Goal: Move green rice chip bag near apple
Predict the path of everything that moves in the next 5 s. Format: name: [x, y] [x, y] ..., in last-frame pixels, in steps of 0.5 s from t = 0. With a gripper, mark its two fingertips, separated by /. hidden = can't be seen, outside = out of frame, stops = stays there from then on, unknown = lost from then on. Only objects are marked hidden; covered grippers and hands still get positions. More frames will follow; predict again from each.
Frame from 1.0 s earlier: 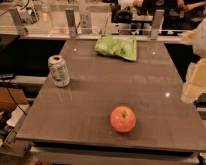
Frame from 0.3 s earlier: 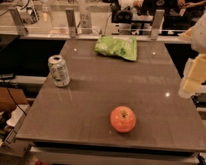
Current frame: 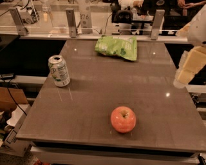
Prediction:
green rice chip bag: [116, 48] [116, 48] [116, 48] [116, 48] [116, 48] [116, 48] [116, 48] [116, 48] [116, 48] [115, 47] [110, 45]
robot gripper: [178, 85]/[177, 34] [169, 74]/[173, 30] [161, 65]/[169, 27] [154, 60]/[165, 29] [147, 58]/[160, 32] [140, 57]/[153, 34] [132, 56]/[145, 35] [127, 58]/[140, 36] [122, 59]/[135, 38] [119, 58]/[130, 40] [119, 55]/[126, 43]

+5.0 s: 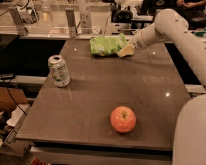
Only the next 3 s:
robot gripper: [119, 55]/[126, 43] [122, 52]/[125, 45] [125, 50]/[126, 47] [125, 49]/[126, 46] [127, 46]/[128, 44] [125, 48]/[128, 42] [123, 51]/[128, 41]

